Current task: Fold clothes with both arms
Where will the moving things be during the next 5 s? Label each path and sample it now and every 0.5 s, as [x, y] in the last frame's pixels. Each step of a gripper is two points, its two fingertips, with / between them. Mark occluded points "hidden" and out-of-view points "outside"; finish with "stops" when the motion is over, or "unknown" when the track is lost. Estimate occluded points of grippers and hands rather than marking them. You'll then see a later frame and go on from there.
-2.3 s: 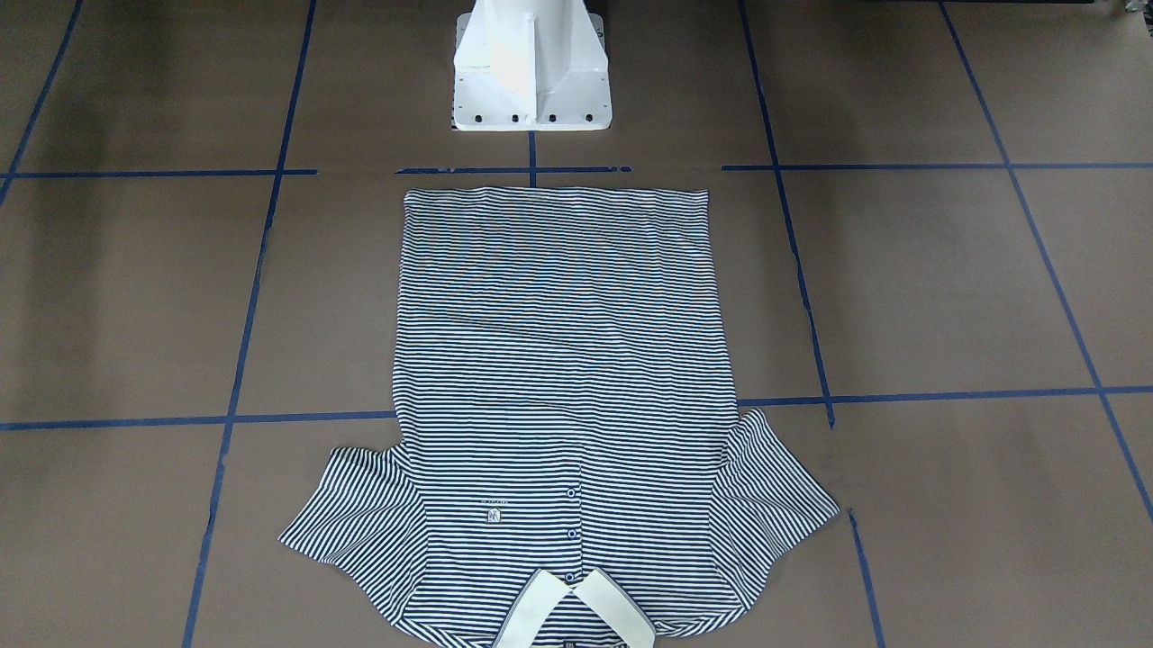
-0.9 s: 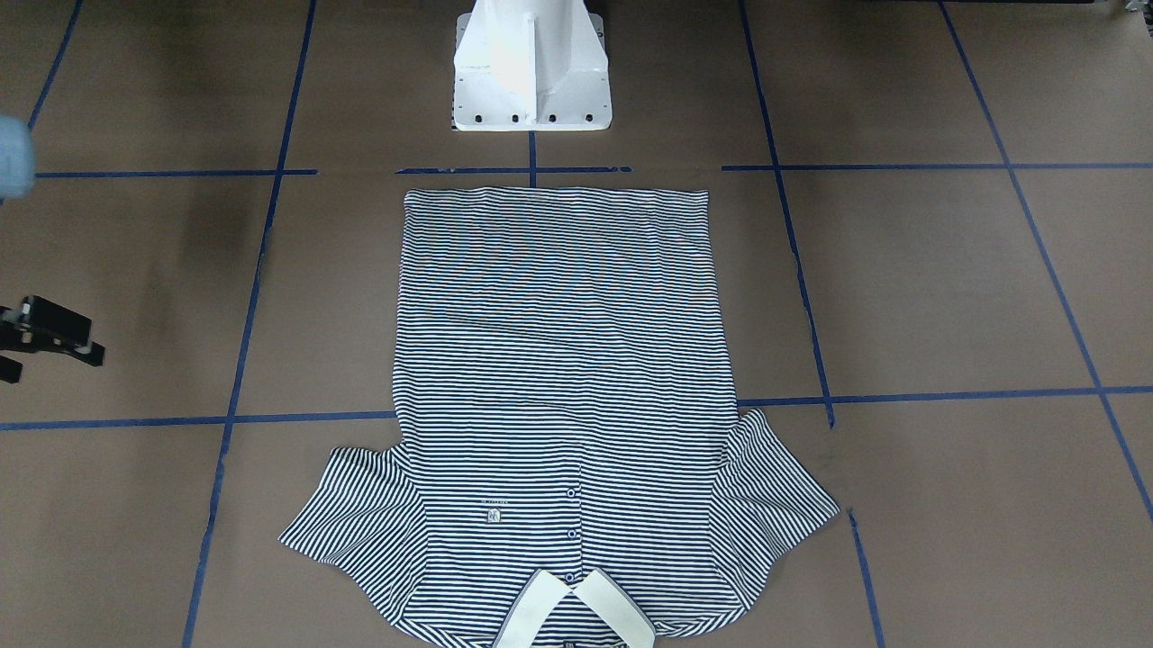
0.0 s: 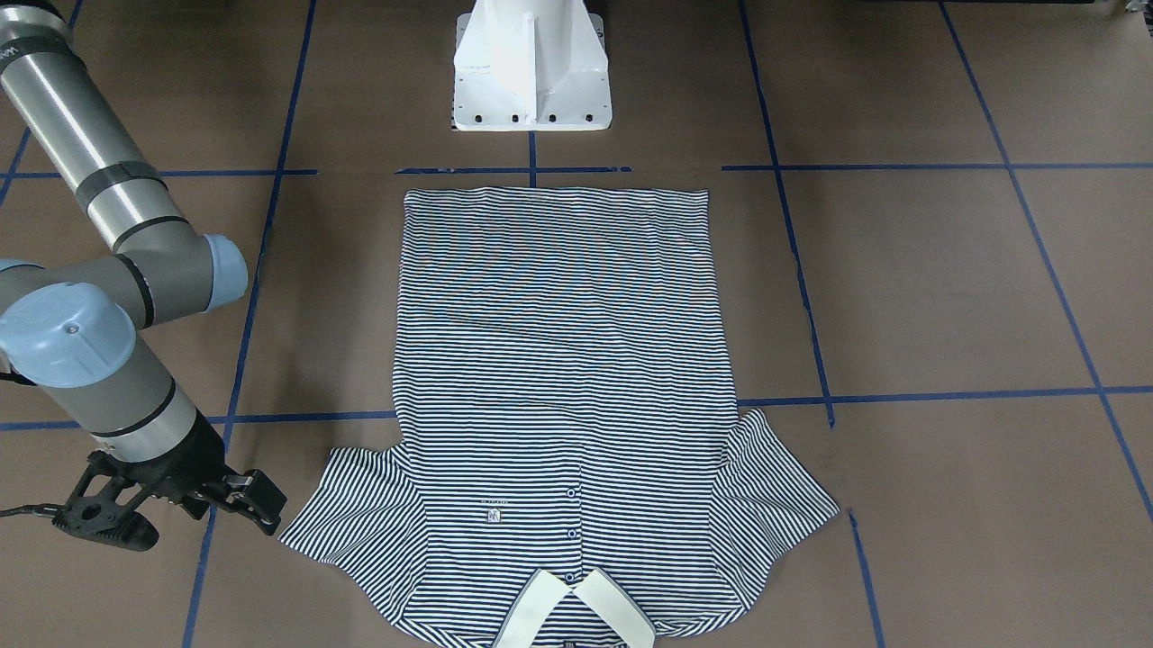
robot's left gripper: outside outside outside outside outside outside outside outside outside/[1146, 231] [1084, 346]/[1025, 316] [916, 437]/[856, 425]
robot's right gripper: [271, 529]/[204, 516] [310, 536]/[248, 524] [317, 541]/[266, 531] [305, 540]/[285, 536] [322, 536]/[321, 536] [410, 507]/[410, 507] [467, 519]/[466, 519] [480, 529]/[478, 529] [510, 529]/[467, 526] [526, 491]/[452, 486] [484, 430]/[412, 431]

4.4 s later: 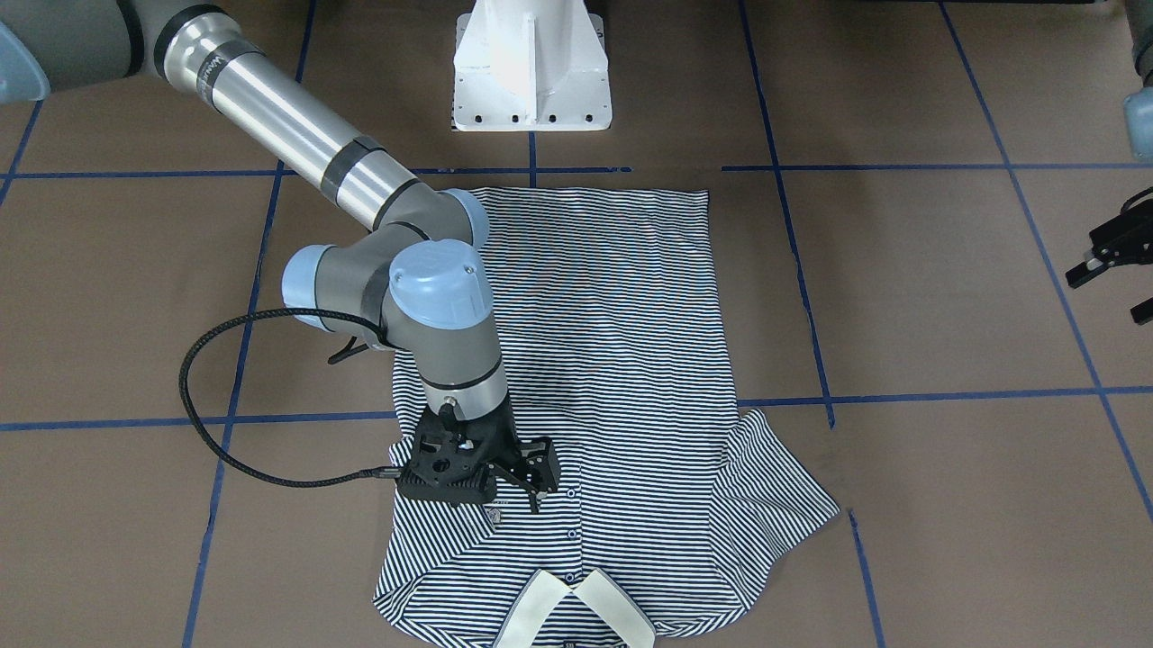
robot's left gripper: [1128, 319]/[1067, 285] [946, 419]/[887, 404] [875, 482]/[816, 472] [853, 501]/[806, 495] [848, 508]/[812, 503] [841, 515]/[812, 511] [825, 514]/[824, 514] [787, 509]/[786, 509] [689, 482]/[688, 482] [678, 500]/[677, 500] [679, 504]/[678, 504]
robot's right gripper: [535, 508]/[461, 503] [494, 442]/[421, 443] [463, 406]/[392, 410] [456, 402]/[386, 407] [454, 402]/[384, 406] [451, 403]/[381, 407] [450, 403]/[380, 407] [452, 401]/[382, 405] stops

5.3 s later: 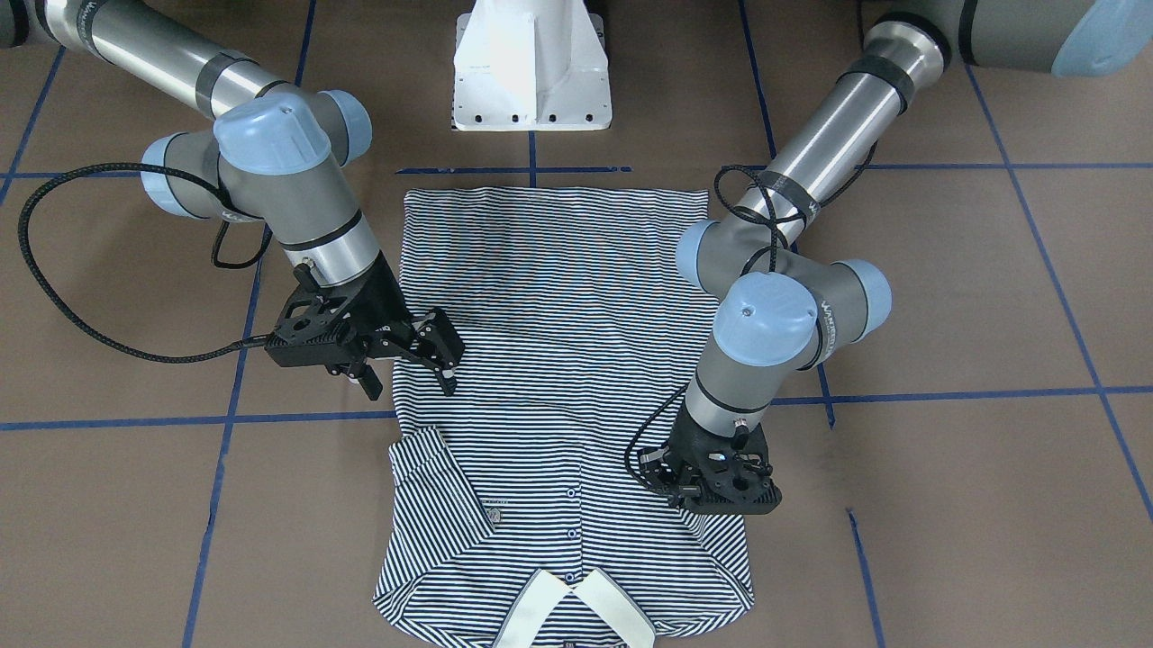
robot's left gripper: [675, 503]/[672, 503] [693, 438]/[643, 429] [712, 373]/[661, 358] [708, 367]/[659, 354] [709, 367]/[659, 354] [710, 366]/[661, 354] [724, 307]/[680, 299] [715, 226]/[682, 227] [705, 197]/[677, 200] [698, 192]/[678, 195] [672, 166]/[672, 166]
robot's right gripper: [451, 391]/[382, 395] [452, 318]/[393, 317] [453, 226]/[405, 213] [434, 205]/[395, 187] [422, 203]/[400, 192] [416, 196]/[416, 196] [414, 179]/[414, 179] [401, 171]/[400, 171] stops

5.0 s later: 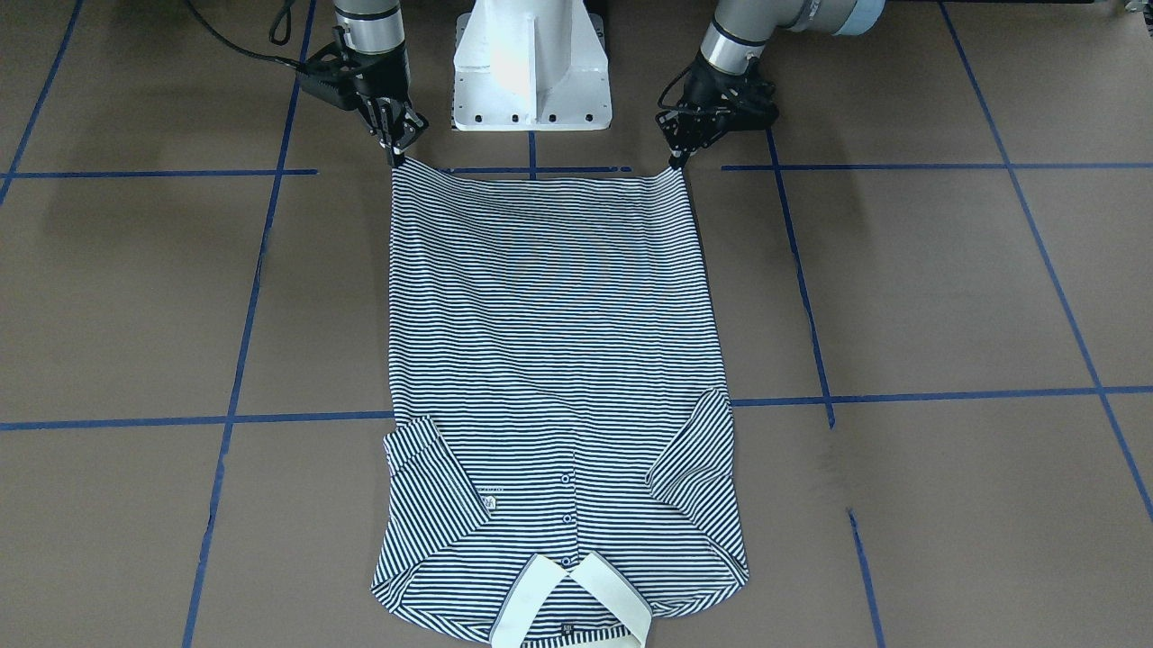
striped polo shirt: [559, 407] [554, 391] [550, 374] [553, 397] [558, 425] [560, 439] stops
robot's left gripper: [674, 170]/[673, 170] [651, 107]/[650, 107] [650, 161]/[649, 161] [692, 327]/[691, 327] [747, 425]/[746, 425] [753, 453]/[752, 453] [749, 468]/[747, 468] [749, 472]/[748, 472] [753, 472]/[737, 475] [753, 470]/[726, 473] [753, 468]/[726, 471]
robot's right gripper: [398, 166]/[397, 166] [371, 131]/[371, 131] [385, 203]/[384, 202] [368, 350]/[368, 350] [364, 467]/[363, 466] [371, 523]/[370, 523] [372, 532]/[371, 532] [375, 533]/[375, 532] [385, 536]/[370, 527] [394, 488]/[350, 463] [387, 459]/[341, 432]

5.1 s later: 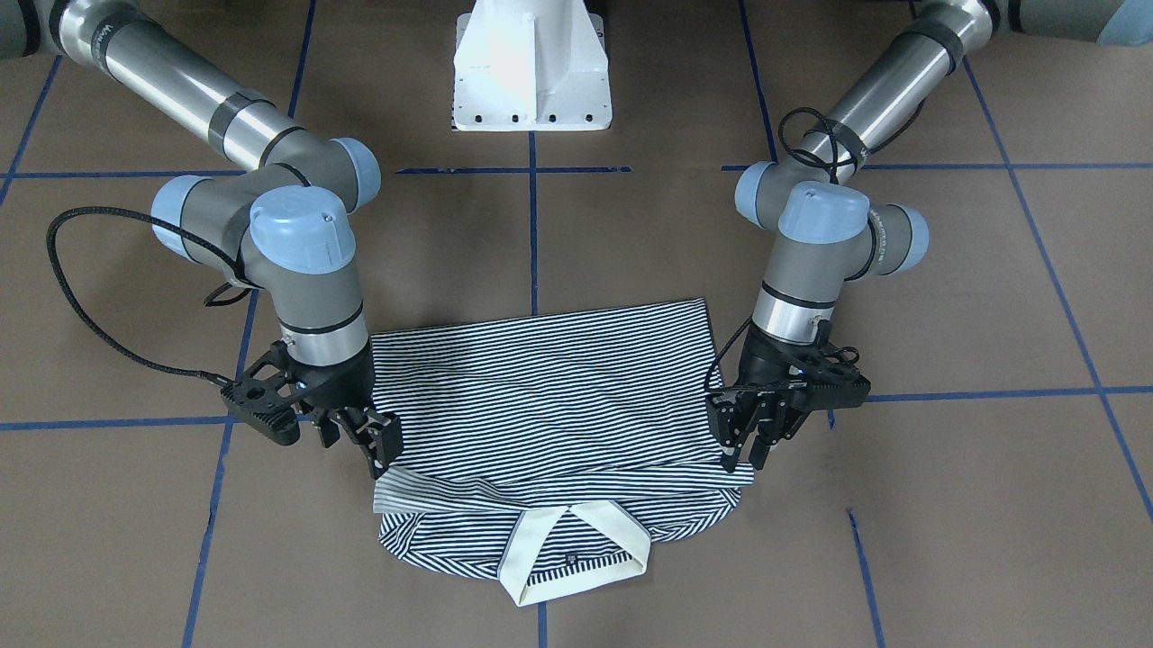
striped polo shirt: [557, 439] [557, 439] [557, 439] [557, 439] [557, 439] [557, 439] [544, 421] [498, 354] [452, 287] [418, 238] [420, 238]
robot's left gripper: [753, 468]/[726, 470] [755, 466]/[727, 469] [756, 464]/[729, 467] [755, 463]/[727, 465] [753, 459]/[725, 461] [752, 458]/[725, 460] [751, 458]/[724, 460] [746, 451]/[719, 452] [735, 440]/[707, 440] [707, 387]/[680, 384] [656, 271]/[630, 269]
robot's right gripper: [382, 473]/[336, 445] [394, 538]/[348, 504] [418, 404]/[377, 380] [408, 353]/[372, 329] [397, 359]/[364, 336] [390, 359]/[365, 341] [380, 348]/[380, 348] [361, 274]/[360, 274] [332, 111]/[332, 111] [345, 66]/[328, 59] [340, 154]/[295, 129]

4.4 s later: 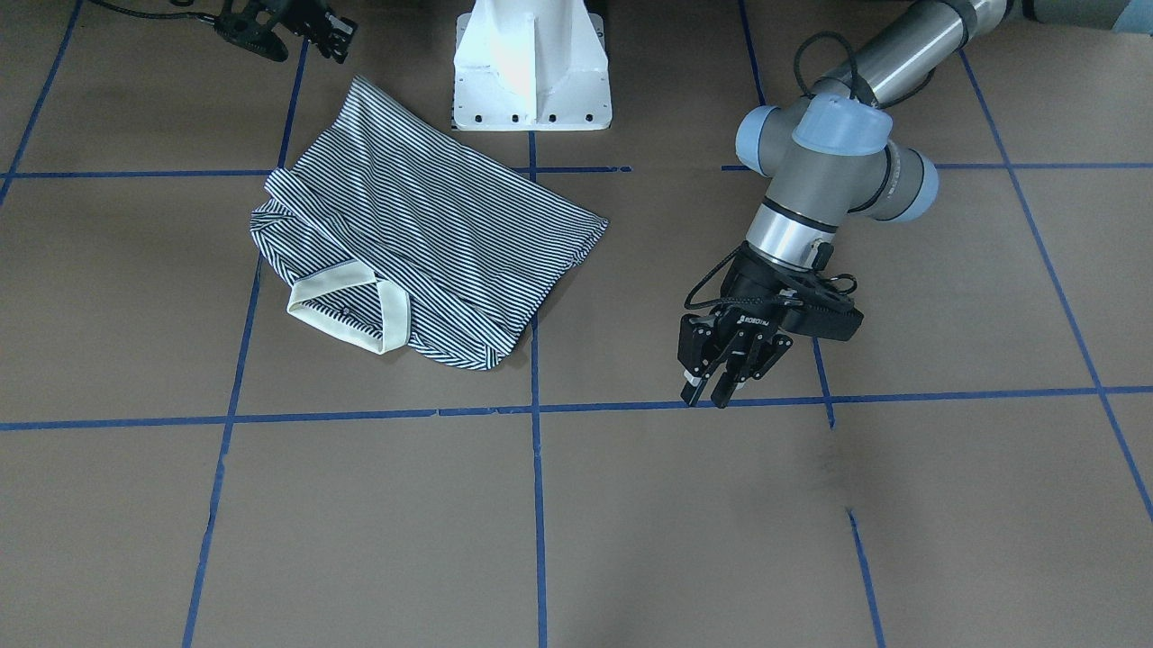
striped polo shirt: [418, 238] [419, 238] [421, 239] [422, 239] [422, 239] [422, 239] [426, 241] [443, 246] [461, 251] [525, 325] [564, 369]
robot's left gripper: [715, 407]/[688, 405] [672, 300]/[646, 296] [618, 218]/[589, 219] [615, 209]/[585, 212] [612, 221]/[582, 224] [611, 226]/[587, 229] [610, 229]/[594, 232] [607, 221]/[606, 221] [637, 256]/[636, 256] [683, 412]/[683, 412] [735, 540]/[734, 540]
robot's right gripper: [343, 61]/[333, 57] [345, 124]/[302, 101] [319, 227]/[272, 203] [304, 258]/[254, 233] [303, 262]/[253, 237] [302, 264]/[253, 238] [303, 263]/[253, 237] [303, 263]/[253, 237] [303, 263]/[254, 237] [305, 262]/[256, 237] [322, 267]/[272, 242]

